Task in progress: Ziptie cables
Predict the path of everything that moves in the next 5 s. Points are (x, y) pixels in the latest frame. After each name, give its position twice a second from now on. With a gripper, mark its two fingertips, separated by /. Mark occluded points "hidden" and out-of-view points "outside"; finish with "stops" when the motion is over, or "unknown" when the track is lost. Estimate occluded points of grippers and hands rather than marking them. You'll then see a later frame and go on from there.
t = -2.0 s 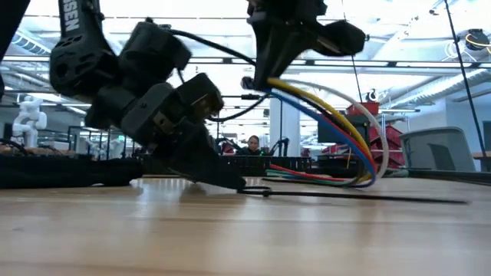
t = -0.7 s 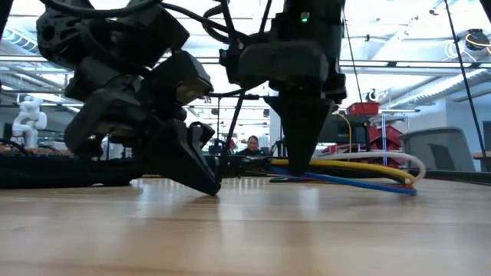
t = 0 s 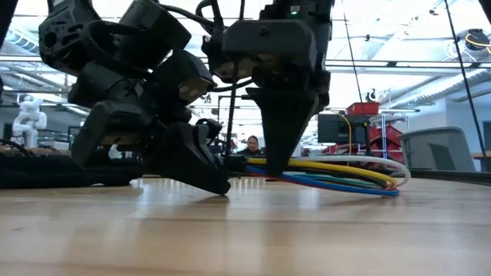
black zip tie: (229, 138) (242, 144) (240, 162) (228, 204) (226, 205) (226, 205) (226, 205) (233, 204) (268, 201) (292, 199) (292, 199)
multicolored cable bundle: (324, 173) (328, 185) (334, 185) (346, 190) (348, 186) (354, 173) (357, 157) (359, 154) (356, 150) (385, 145) (442, 148)
robot's left gripper: (223, 195)/(223, 195) (224, 185)/(224, 185) (219, 187)/(219, 187) (205, 201)/(205, 201) (201, 156)/(201, 156) (208, 177)/(208, 177) (208, 174)/(208, 174) (200, 188)/(200, 188) (210, 210)/(210, 210) (220, 204)/(220, 204) (239, 156)/(239, 156)
robot's right gripper: (276, 174)/(276, 174) (294, 192)/(294, 192) (298, 192)/(299, 192) (330, 200)/(330, 200) (321, 195)/(321, 194) (318, 166)/(319, 166) (308, 143)/(309, 144) (306, 132)/(307, 132) (293, 121)/(295, 121) (351, 106)/(352, 106) (437, 146)/(438, 146)

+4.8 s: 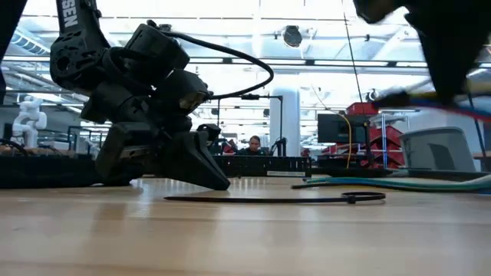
black zip tie: (292, 199) (292, 199) (292, 199) (292, 199) (276, 192) (241, 191) (229, 193) (224, 195) stops
multicolored cable bundle: (441, 142) (443, 157) (449, 139) (453, 126) (456, 126) (457, 131) (455, 133) (445, 144) (399, 182) (352, 186) (353, 195)
robot's left gripper: (223, 192)/(223, 192) (278, 94)/(278, 94) (363, 127)/(363, 127) (381, 174)/(381, 174) (355, 220)/(355, 220) (259, 207)/(259, 207) (224, 175)/(224, 175) (203, 138)/(203, 138) (173, 164)/(173, 164) (168, 170)/(168, 170) (171, 169)/(171, 169)
robot's right gripper: (435, 106)/(435, 106) (431, 138)/(432, 138) (428, 67)/(429, 67) (435, 65)/(436, 65) (440, 63)/(441, 64) (448, 79)/(449, 79) (446, 82)/(447, 82) (423, 105)/(424, 105) (341, 197)/(342, 197) (296, 174)/(297, 175) (294, 183)/(303, 188)

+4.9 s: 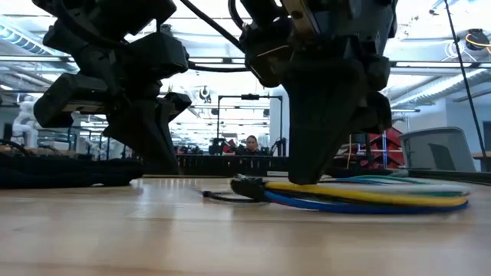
multicolored cable bundle: (353, 195) (353, 195) (353, 195) (355, 195) (366, 193) (367, 185) (358, 172) (349, 172) (339, 181) (338, 189) (338, 189)
robot's left gripper: (171, 169)/(171, 169) (167, 169)/(167, 169) (132, 184)/(132, 184) (117, 185)/(117, 185) (116, 187)/(116, 187) (117, 186)/(117, 186) (117, 187)/(117, 187) (117, 186)/(117, 186) (112, 187)/(112, 187) (124, 181)/(124, 181) (139, 153)/(139, 153)
robot's right gripper: (295, 183)/(304, 188) (288, 180)/(298, 185) (271, 168)/(285, 176) (282, 194)/(297, 199) (308, 212)/(312, 212) (321, 166)/(322, 166) (307, 164)/(308, 164) (304, 164)/(304, 165) (298, 163)/(299, 166) (278, 135)/(281, 138) (337, 36)/(340, 37)

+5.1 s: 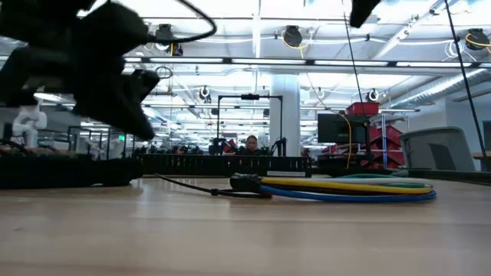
black zip tie: (219, 191) (219, 191) (219, 191) (219, 191) (219, 191) (219, 191) (215, 190) (216, 175) (217, 159) (218, 144) (224, 159)
robot's left gripper: (150, 138)/(150, 138) (199, 80)/(184, 71) (201, 148)/(182, 147) (220, 180)/(213, 184) (199, 186)/(186, 193) (198, 186)/(190, 194) (190, 192)/(190, 192) (195, 178)/(195, 178) (194, 159)/(194, 159) (204, 134)/(204, 134) (228, 111)/(228, 111)
robot's right gripper: (351, 29)/(355, 30) (426, 59)/(433, 60) (445, 76)/(456, 75) (460, 74)/(461, 70) (481, 79)/(485, 75) (480, 76)/(486, 73) (481, 76)/(487, 73) (479, 76)/(485, 73) (472, 75)/(480, 73) (464, 78)/(471, 77) (397, 57)/(415, 66)

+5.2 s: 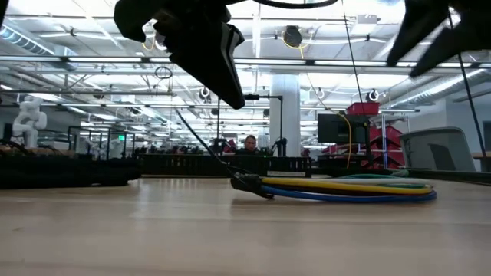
black zip tie: (227, 166) (228, 167) (229, 167) (229, 167) (229, 167) (229, 167) (229, 167) (230, 170) (234, 172) (239, 192) (239, 192)
black fabric pouch: (67, 172) (67, 172) (67, 172) (67, 172) (67, 172) (72, 172) (77, 174) (85, 176) (87, 176) (86, 176) (81, 174)
robot's left gripper: (239, 106)/(239, 106) (241, 93)/(240, 93) (214, 71)/(213, 71) (167, 102)/(168, 91) (166, 143)/(172, 125) (182, 172)/(189, 151) (195, 160)/(201, 135) (213, 158)/(221, 132) (220, 145)/(227, 119) (207, 172)/(215, 154) (198, 188)/(205, 178)
robot's right gripper: (387, 65)/(408, 78) (399, 103)/(420, 122) (406, 108)/(429, 128) (411, 107)/(437, 132) (413, 99)/(440, 127) (395, 73)/(419, 101) (397, 79)/(421, 105) (397, 79)/(422, 104) (398, 78)/(421, 104) stops

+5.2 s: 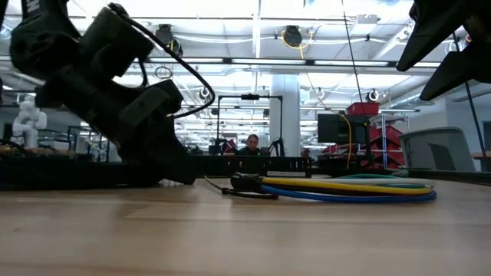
black zip tie: (239, 192) (239, 192) (239, 192) (239, 192) (239, 192) (239, 192) (234, 189) (230, 166) (234, 140) (251, 133) (272, 136)
robot's left gripper: (193, 184)/(199, 177) (198, 129)/(179, 136) (202, 168)/(176, 177) (216, 175)/(188, 185) (203, 200)/(198, 202) (202, 185)/(201, 186) (189, 173)/(189, 173) (194, 146)/(194, 146) (200, 113)/(200, 113) (257, 94)/(257, 94) (297, 95)/(297, 95)
robot's right gripper: (397, 75)/(419, 102) (399, 79)/(420, 104) (400, 77)/(420, 103) (400, 78)/(419, 103) (404, 71)/(423, 99) (398, 62)/(414, 92) (396, 61)/(410, 90) (394, 60)/(407, 89) (389, 59)/(403, 87) (387, 56)/(401, 86) (384, 56)/(399, 85)

